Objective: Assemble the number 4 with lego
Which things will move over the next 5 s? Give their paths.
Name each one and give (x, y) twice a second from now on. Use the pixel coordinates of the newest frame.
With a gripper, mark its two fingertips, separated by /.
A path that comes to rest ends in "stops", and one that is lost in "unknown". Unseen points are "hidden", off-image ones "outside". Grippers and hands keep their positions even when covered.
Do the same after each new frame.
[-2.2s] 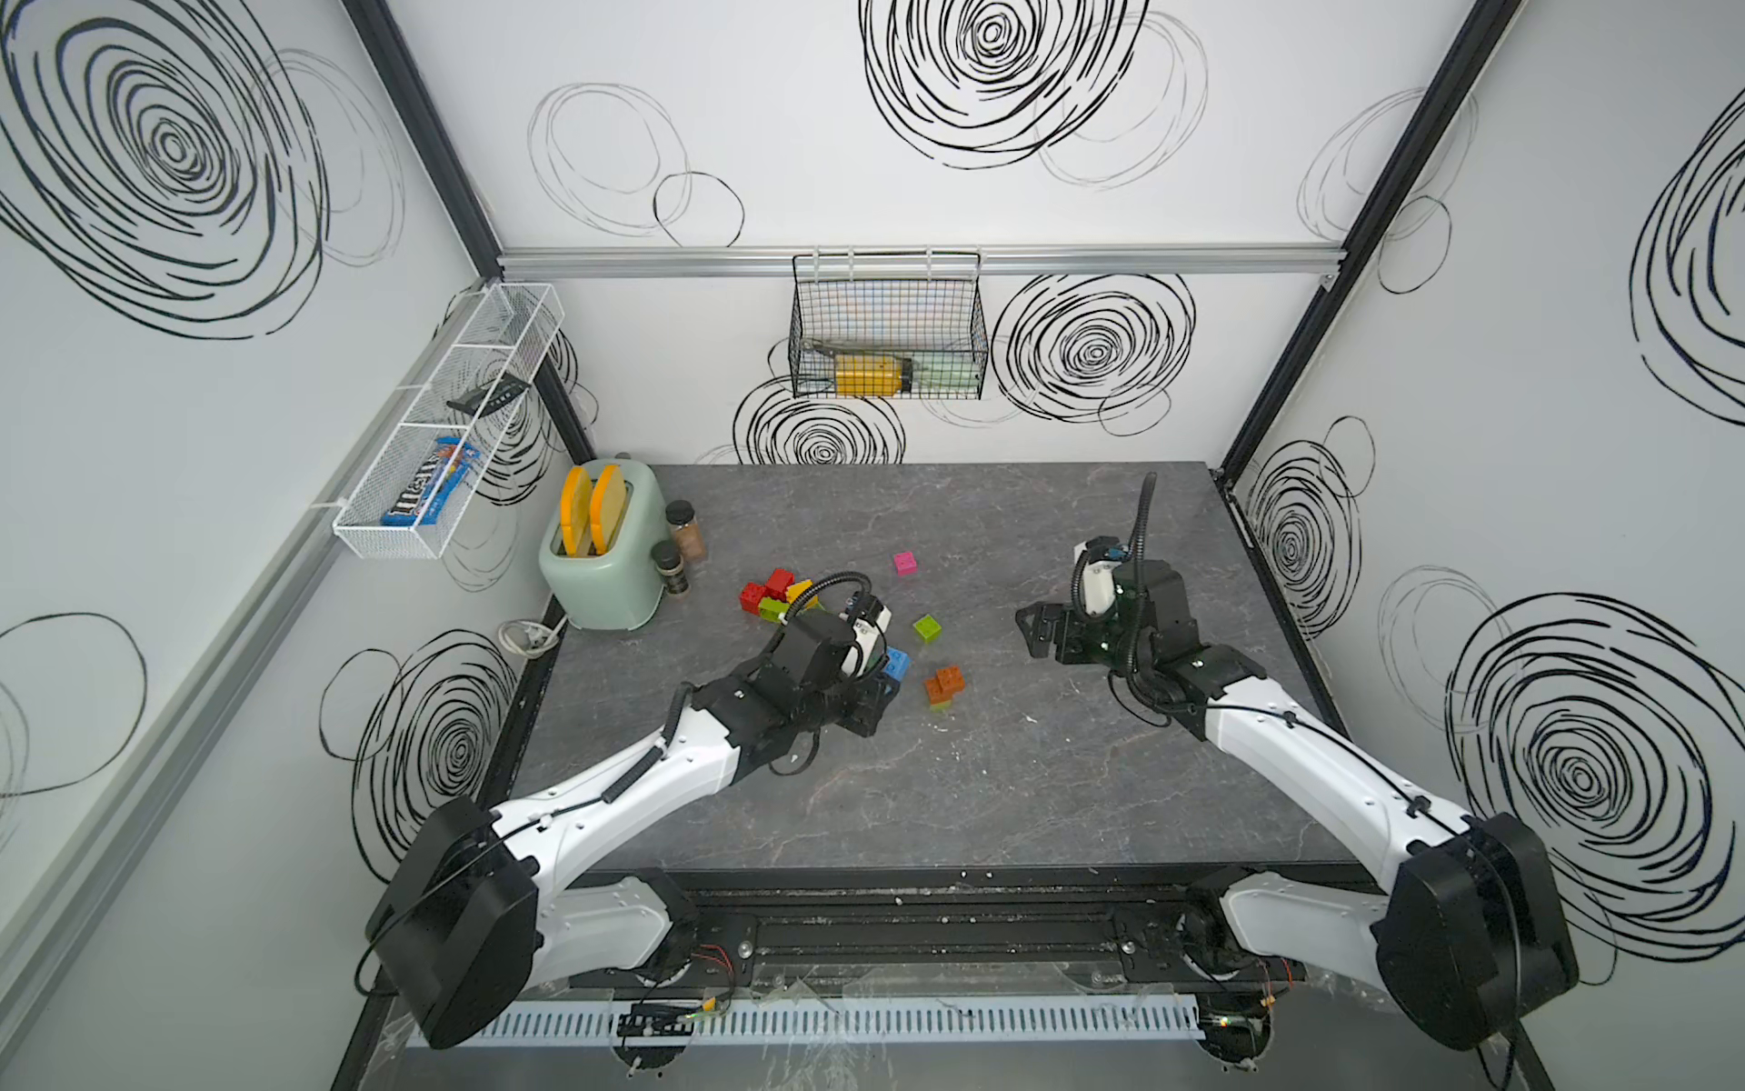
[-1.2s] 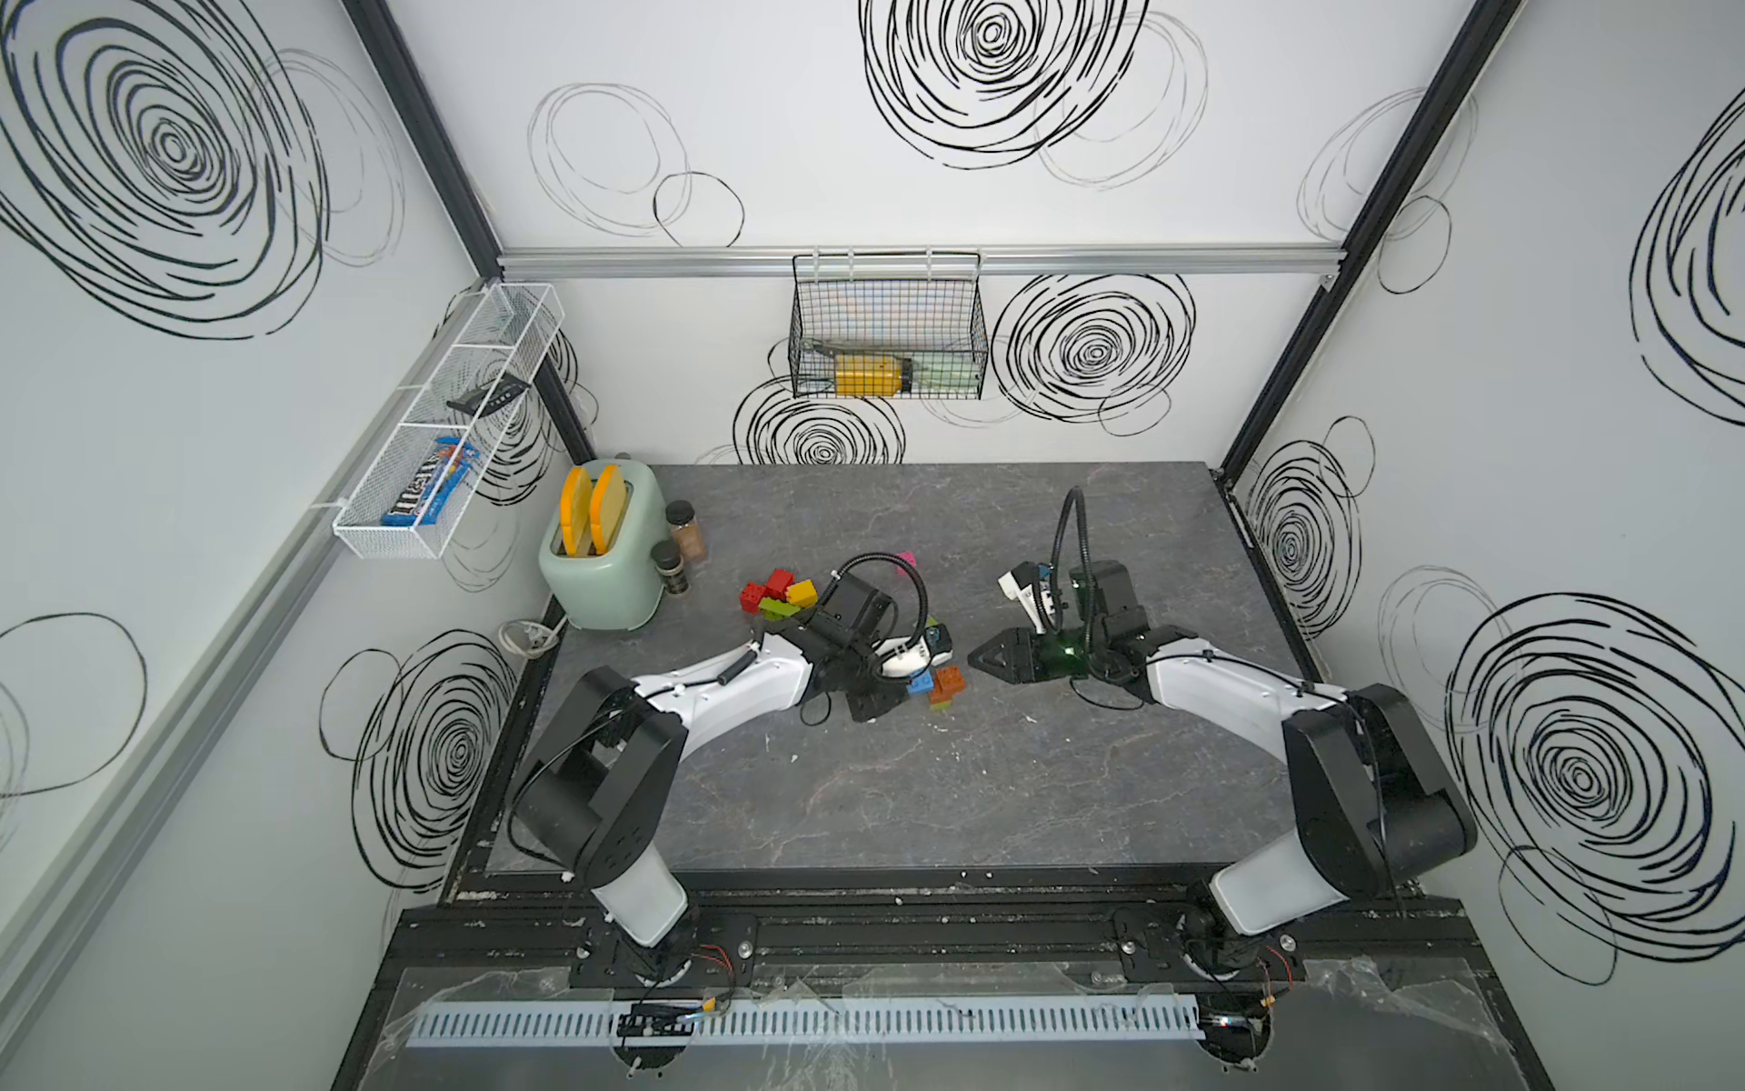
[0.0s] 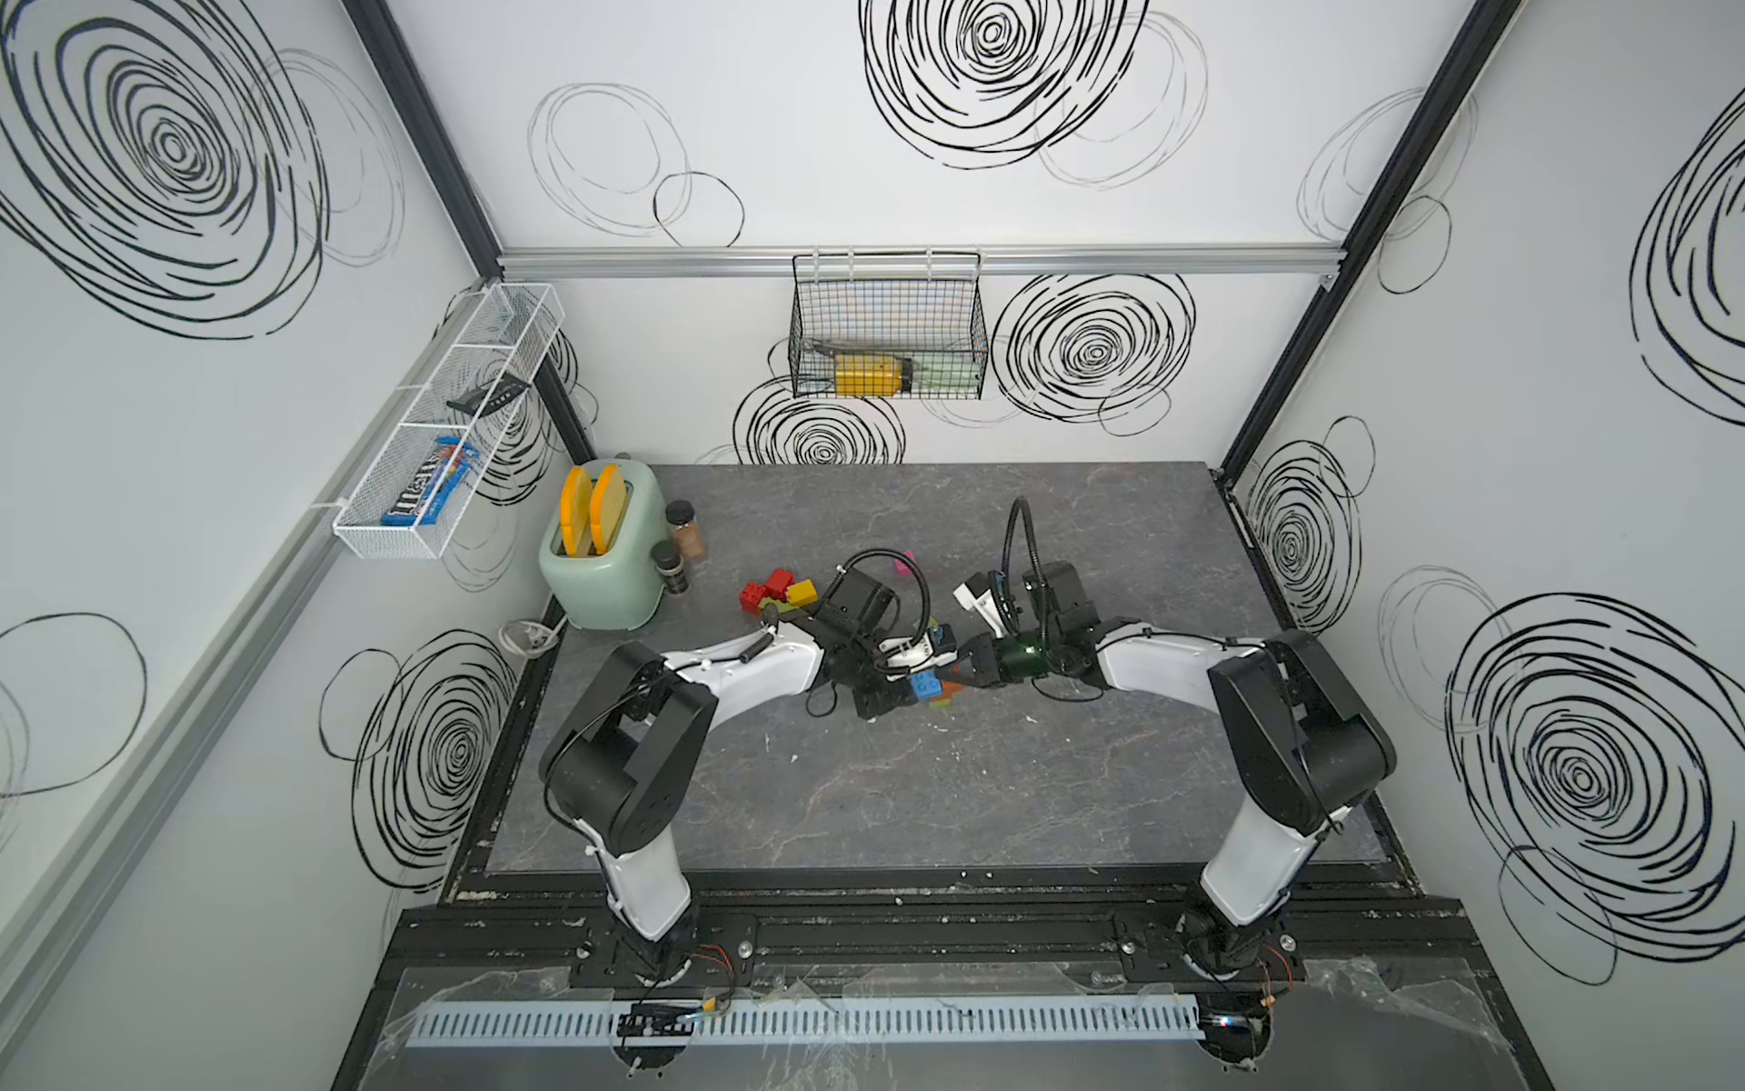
left gripper: (908, 676)/(916, 698) (914, 671)/(922, 693) (918, 664)/(926, 686) (917, 661)/(925, 682) (885, 634)/(893, 651) (833, 580)/(837, 613) (900, 615)/(900, 646) (906, 638)/(901, 673) (890, 654)/(884, 690) stops
right gripper: (943, 666)/(954, 679) (942, 672)/(955, 686) (941, 681)/(952, 692) (962, 693)/(973, 701) (955, 649)/(969, 662) (909, 627)/(935, 648) (933, 596)/(960, 630) (952, 599)/(979, 634) (950, 607)/(977, 641) (919, 651)/(945, 674) (916, 662)/(936, 676)

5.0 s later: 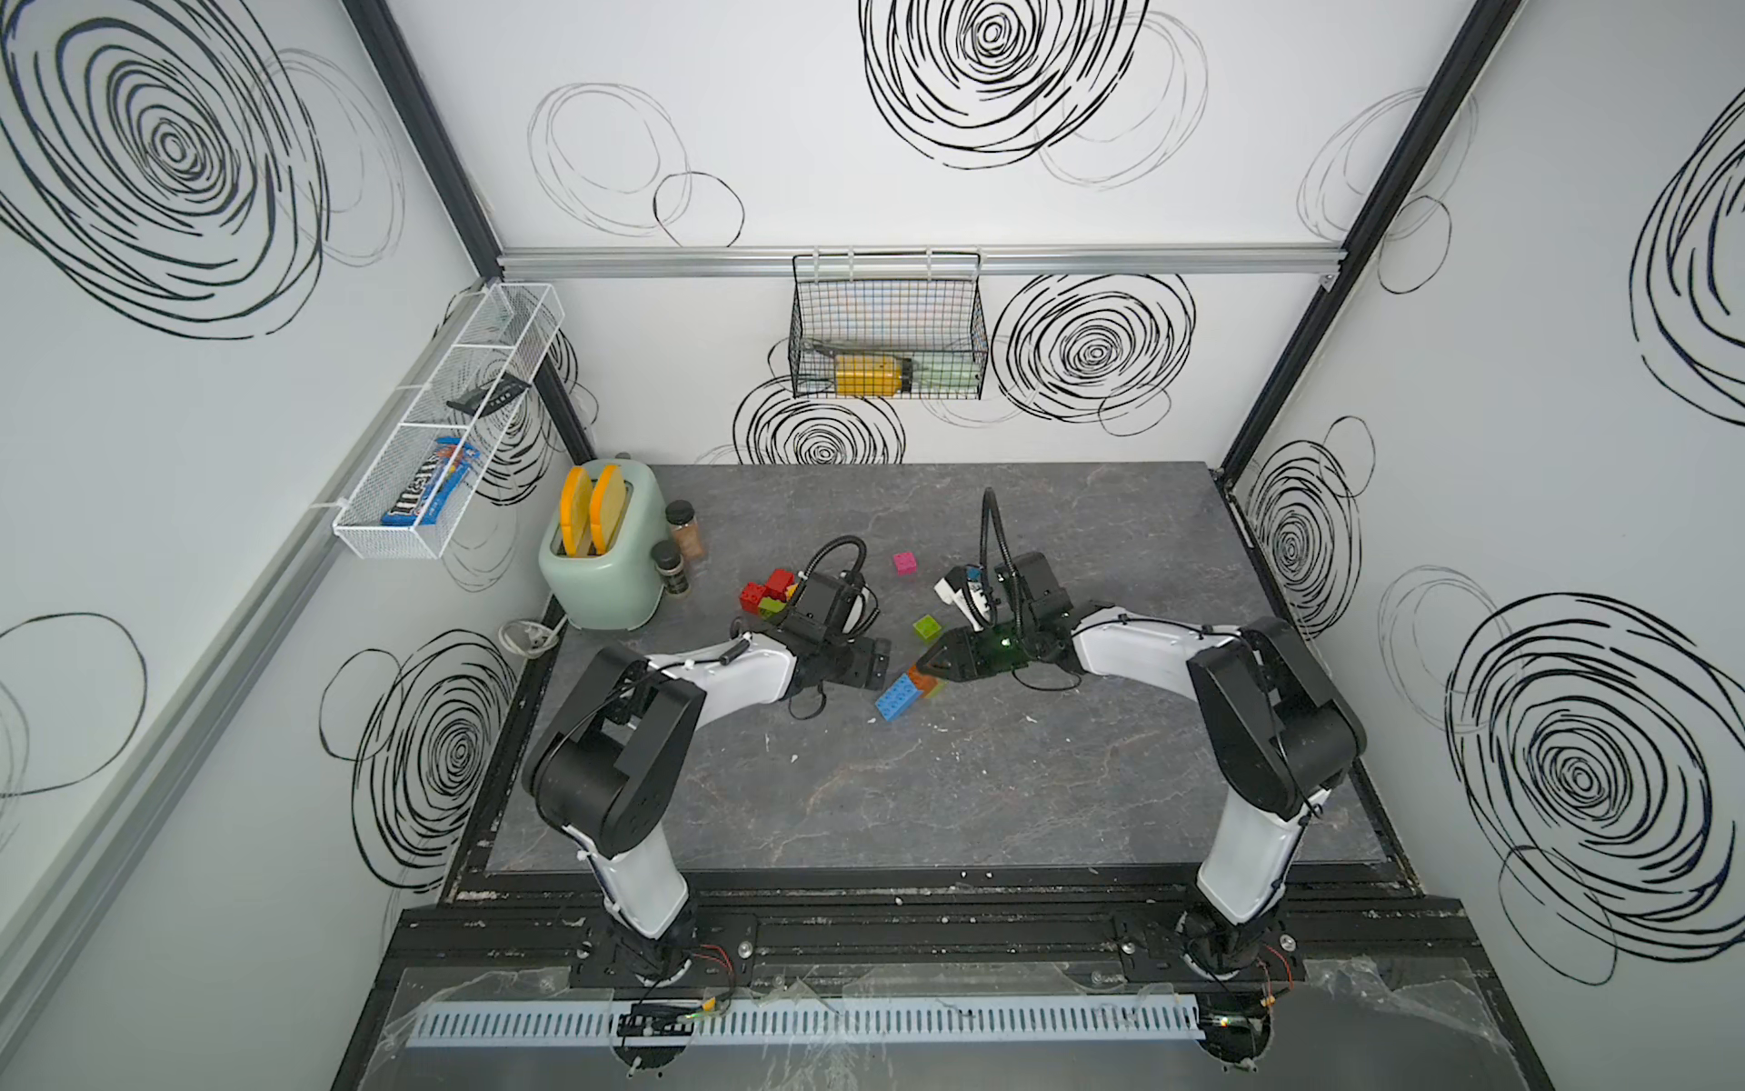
green lego brick: hidden hidden (864, 674) (864, 674) hidden hidden hidden (927, 651) (929, 649) (932, 645) (943, 641)
left gripper: (889, 646)/(881, 685) (889, 646)/(881, 687) (889, 631)/(881, 672) (904, 635)/(896, 674) (898, 651)/(889, 686) (890, 666)/(879, 699) (885, 666)/(878, 697) (913, 654)/(930, 671) (913, 653)/(928, 669) (904, 642)/(914, 664) (863, 599)/(859, 644)
right gripper: (916, 663)/(935, 676) (932, 658)/(948, 671) (945, 652)/(959, 666) (944, 652)/(960, 666) (943, 649)/(960, 664) (943, 644)/(960, 661) (937, 627)/(957, 644) (916, 608)/(941, 632) (919, 623)/(941, 643) (923, 636)/(943, 653) (926, 637)/(951, 659)

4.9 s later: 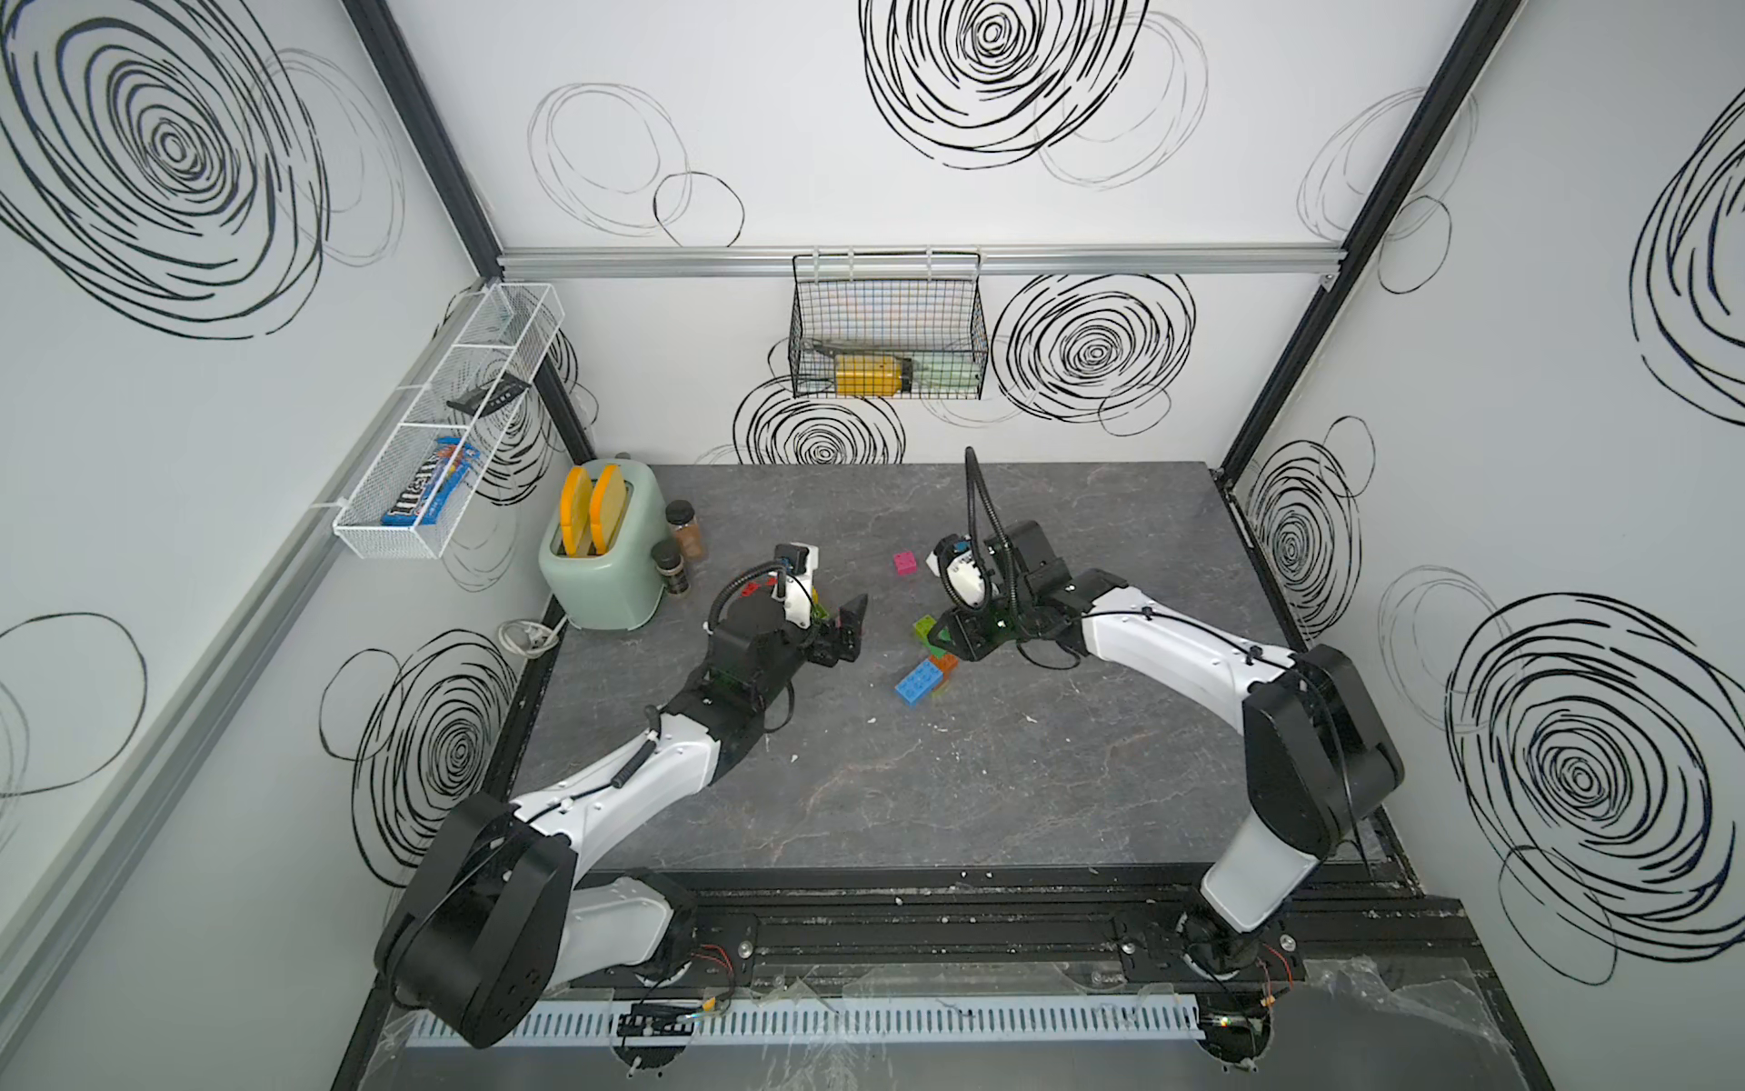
left gripper: (864, 597)/(859, 644) (856, 608)/(856, 649) (856, 611)/(856, 655) (869, 622)/(869, 666) (881, 634)/(881, 677) (893, 660)/(893, 702) (899, 682)/(897, 721) (916, 704)/(911, 744) (904, 692)/(903, 730) (904, 683)/(902, 723) (892, 672)/(891, 712)

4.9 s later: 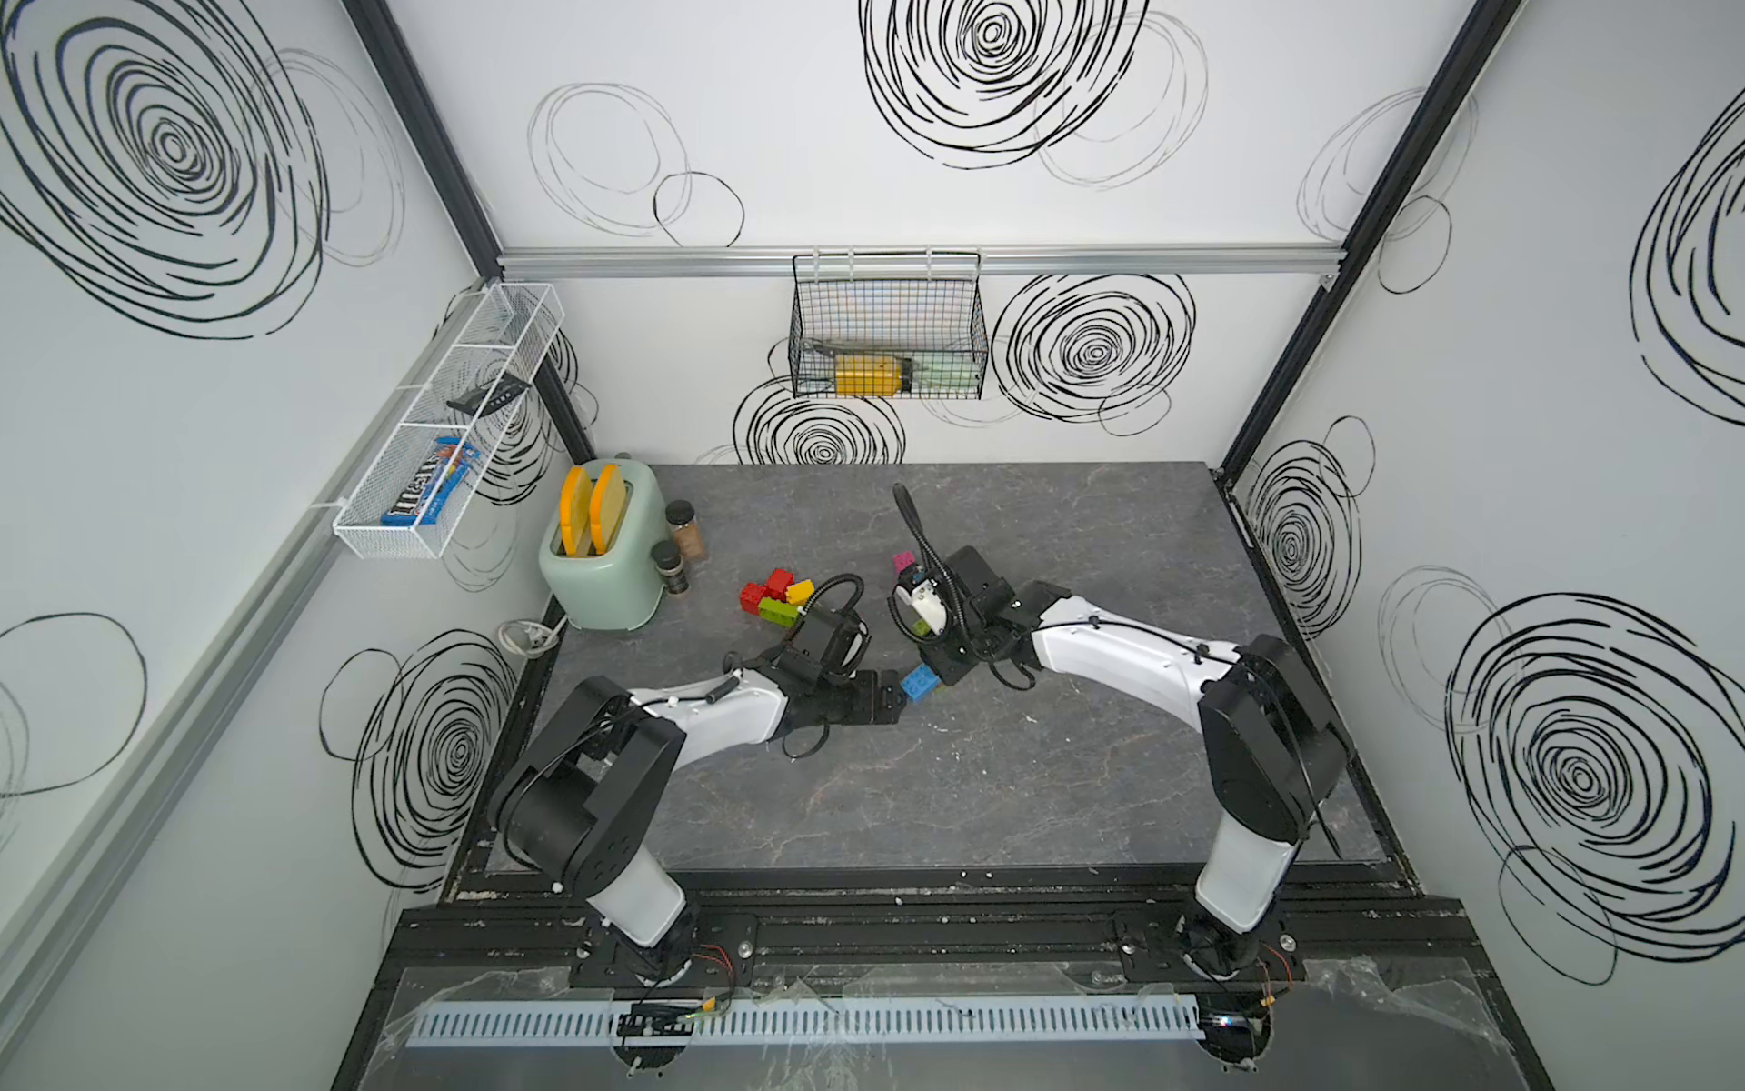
left gripper: (900, 676)/(897, 717) (862, 652)/(867, 693) (862, 652)/(867, 693) (859, 650)/(863, 691) (844, 636)/(849, 677) (835, 630)/(841, 670) (830, 627)/(835, 666) (828, 624)/(833, 663) (831, 623)/(837, 663) (838, 624)/(843, 666) (858, 637)/(860, 680)
right gripper: (922, 660)/(949, 682) (935, 671)/(960, 676) (931, 680)/(960, 683) (921, 643)/(945, 654) (912, 570)/(921, 598) (904, 557)/(913, 585) (896, 562)/(910, 582) (897, 568)/(913, 583) (911, 575)/(927, 588) (924, 581)/(940, 592) (935, 580)/(952, 593)

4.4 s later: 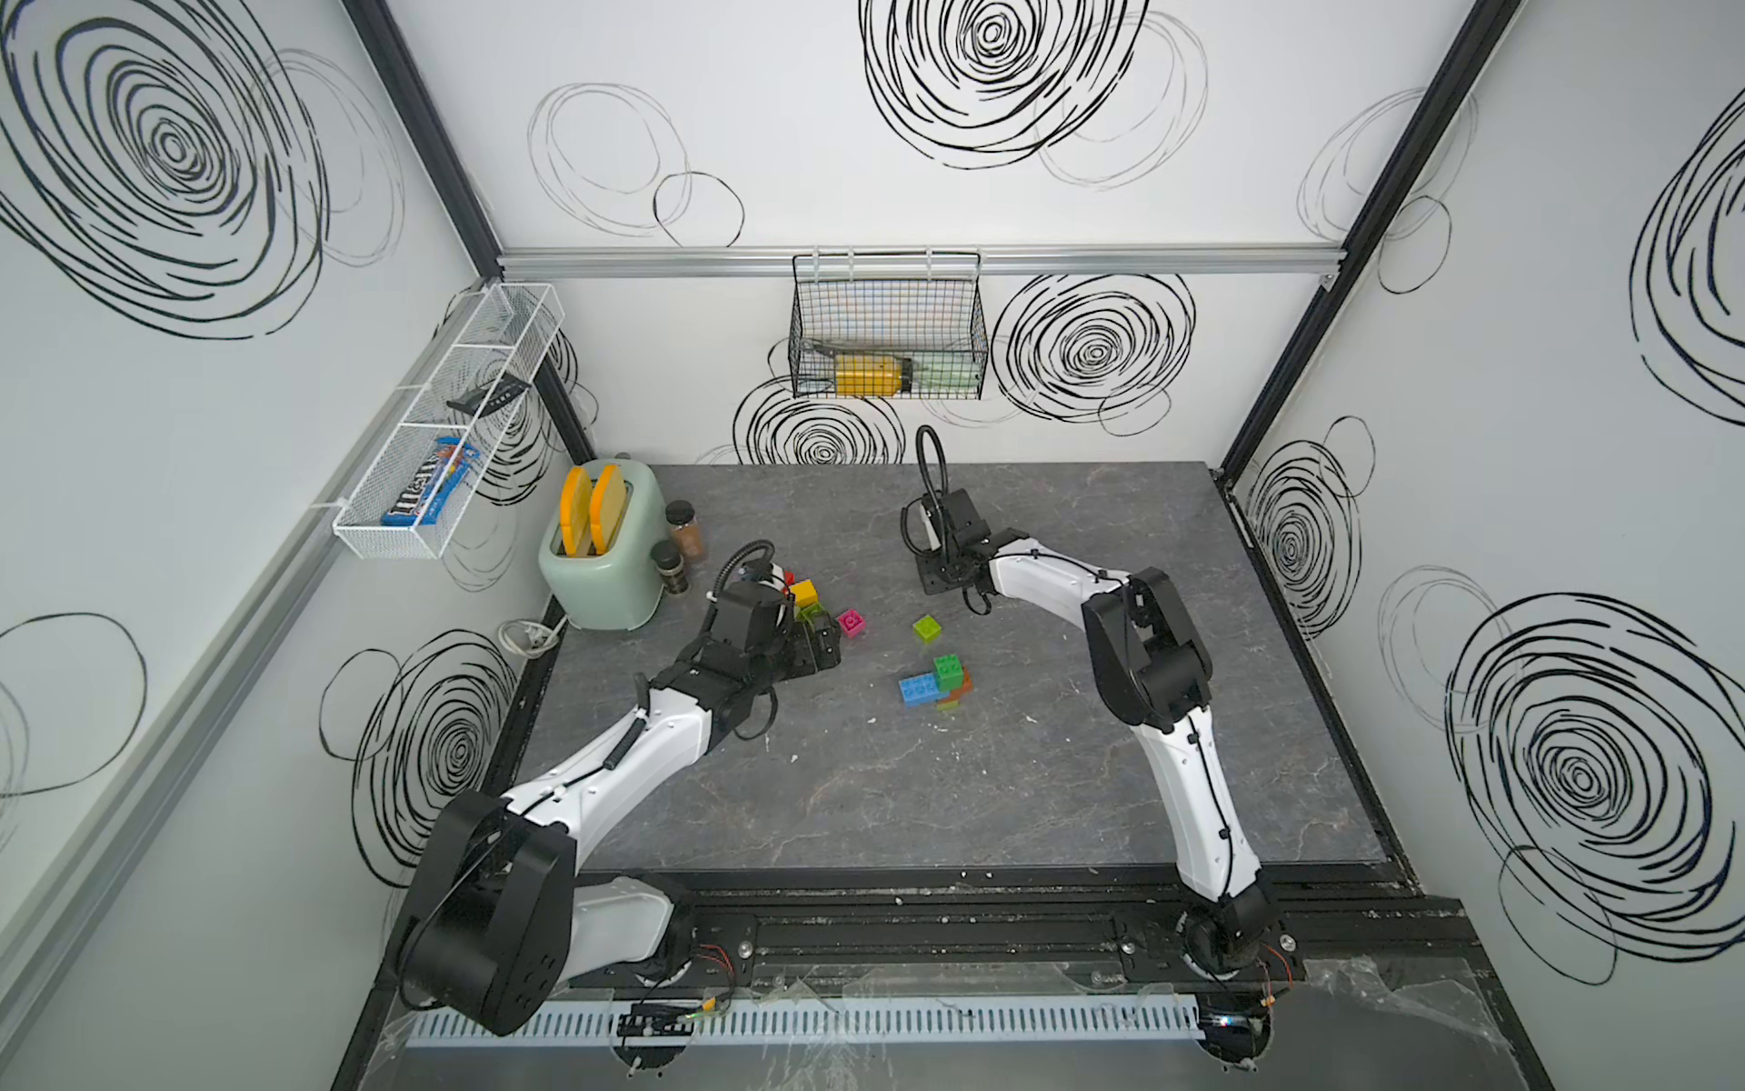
left gripper: (834, 622)/(840, 663) (854, 634)/(857, 677) (874, 647)/(873, 692) (886, 657)/(883, 703) (885, 661)/(883, 706) stops
right gripper: (922, 581)/(938, 592) (933, 580)/(949, 593) (945, 579)/(961, 594) (950, 593)/(966, 607) (945, 630)/(962, 640) (940, 667)/(959, 672) (937, 683)/(956, 686) stops

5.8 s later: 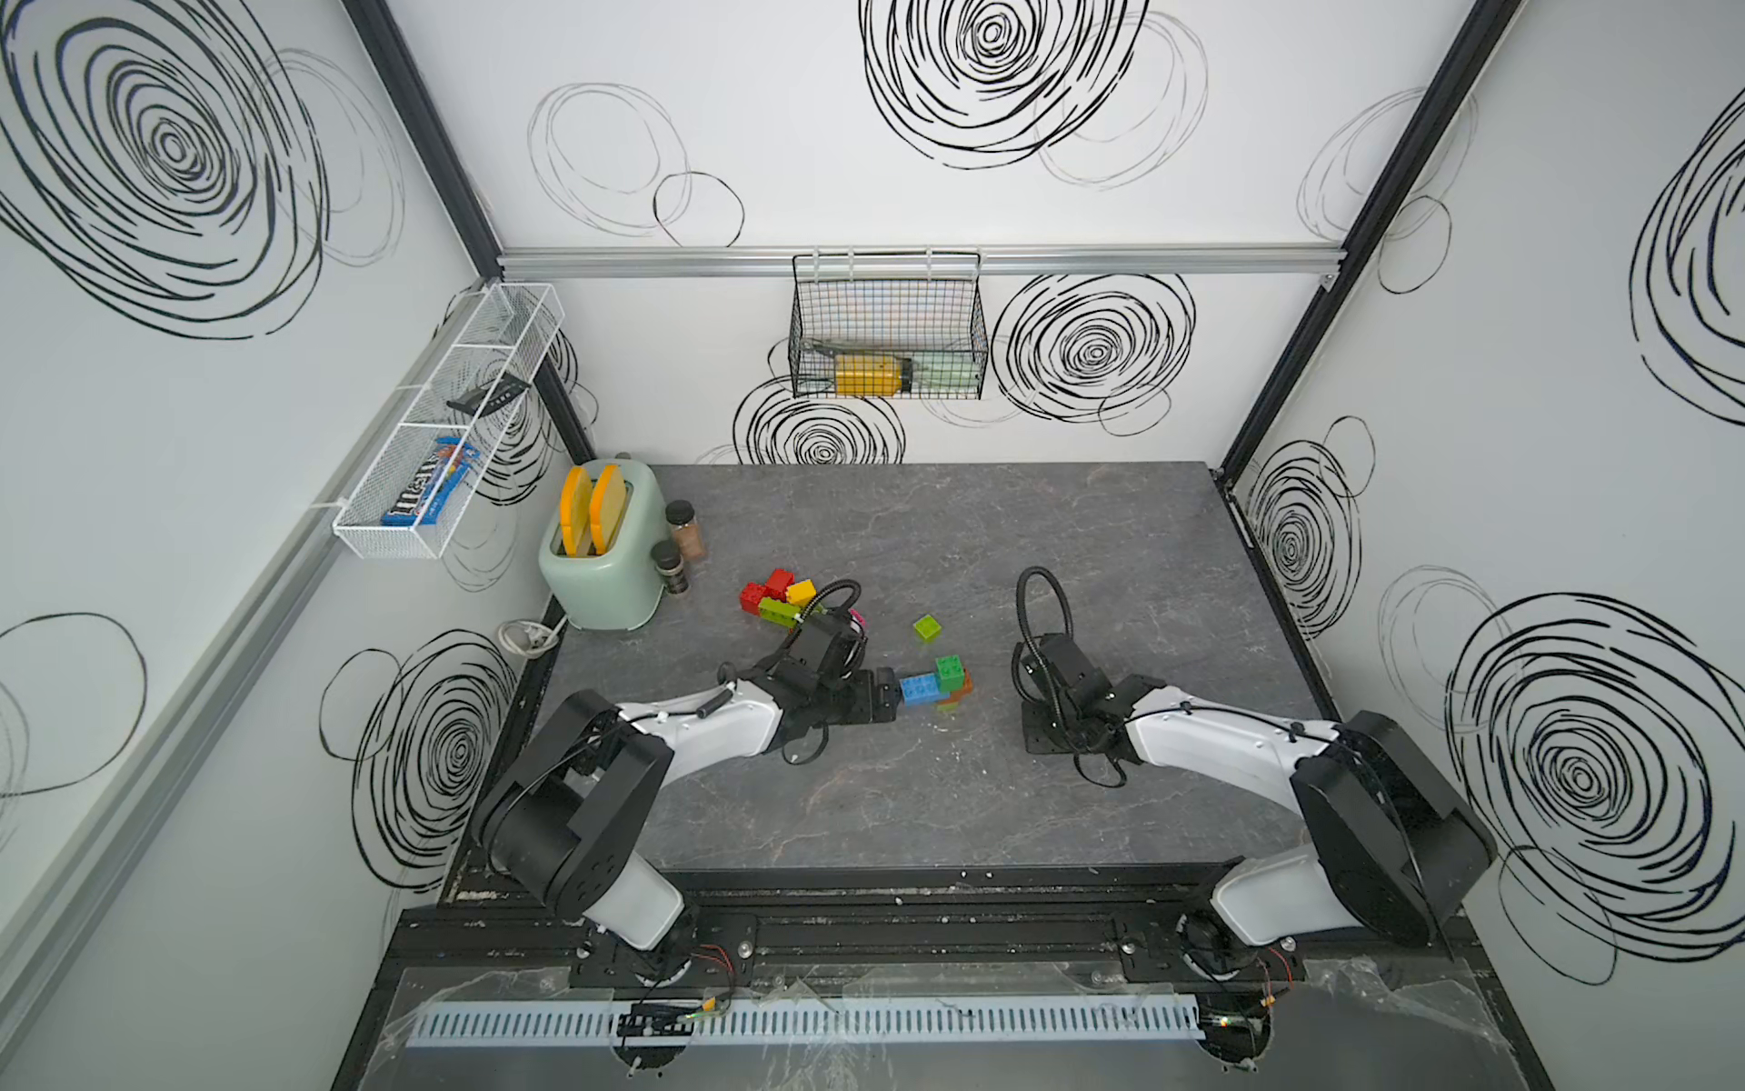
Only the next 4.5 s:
right gripper: (1028, 747)/(1047, 750) (1024, 748)/(1045, 753) (1027, 750)/(1047, 753) (1024, 730)/(1043, 735) (959, 666)/(978, 674) (944, 672)/(963, 676) (937, 677)/(956, 680) stops

